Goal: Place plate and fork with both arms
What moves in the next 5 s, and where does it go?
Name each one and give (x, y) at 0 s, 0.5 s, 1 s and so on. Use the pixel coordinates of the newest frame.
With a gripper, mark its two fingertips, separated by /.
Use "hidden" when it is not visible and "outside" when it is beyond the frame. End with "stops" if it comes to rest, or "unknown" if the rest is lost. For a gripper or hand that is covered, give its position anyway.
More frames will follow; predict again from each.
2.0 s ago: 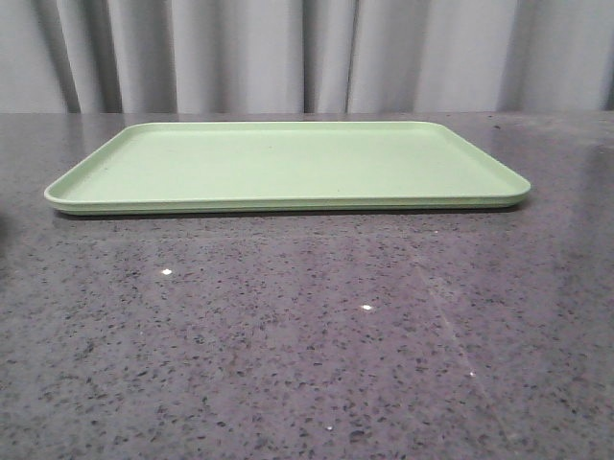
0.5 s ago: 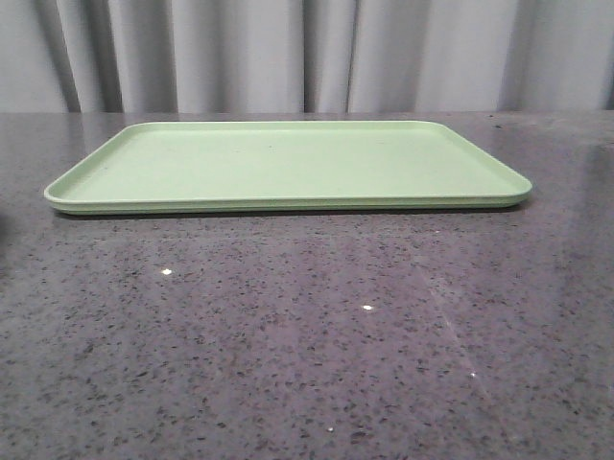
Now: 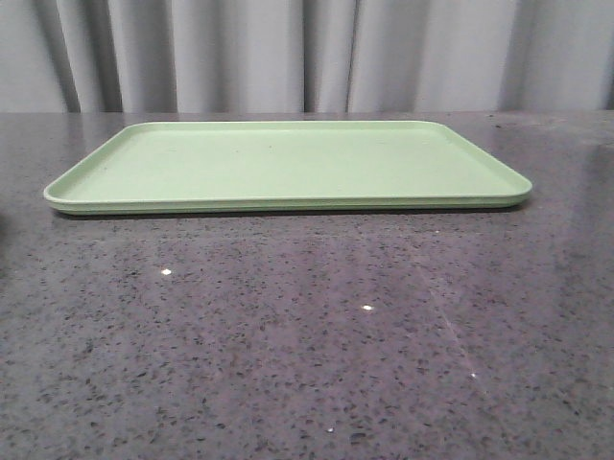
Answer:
pale pink plate: hidden hidden hidden hidden hidden hidden hidden (3, 190) (8, 196) (14, 181) (38, 71)

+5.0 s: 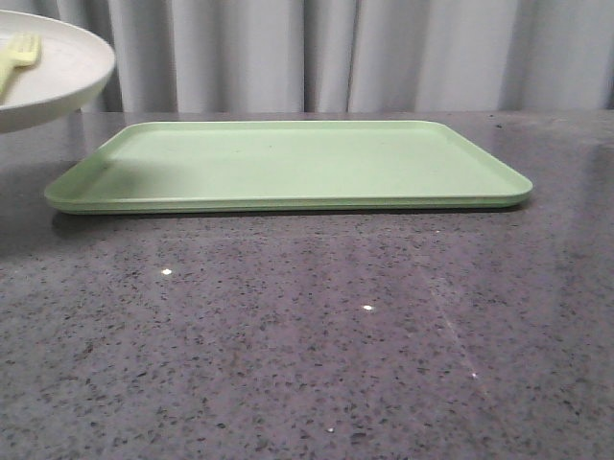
pale pink plate: (38, 71) (160, 91) (237, 115) (269, 141) (270, 152) stops
yellow fork: (11, 65) (201, 89) (269, 113) (297, 139) (298, 150) stops
light blue spoon: hidden (154, 89) (226, 113) (257, 138) (259, 149) stops
robot's left gripper: outside (54, 85)/(56, 84) (169, 118)/(171, 116) (175, 147)/(177, 146) (163, 152)/(187, 137) (82, 76)/(113, 65) outside outside stops
robot's right gripper: outside outside outside outside outside outside outside outside (338, 22)/(393, 27) (282, 126)/(334, 128) (281, 162)/(331, 163)

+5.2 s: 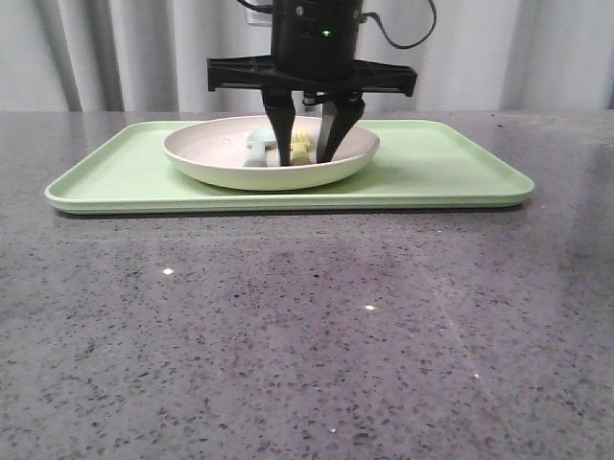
yellow fork: (300, 150) (303, 146) (310, 67) (398, 63) (404, 98) (410, 133) (413, 154) stops
robot's right gripper: (288, 162)/(323, 162) (293, 148)/(315, 149) (303, 67)/(325, 67) (391, 67)/(413, 68) (402, 121)/(424, 121) (398, 122)/(428, 122) (397, 121)/(428, 120) (426, 28)/(465, 28) outside outside outside

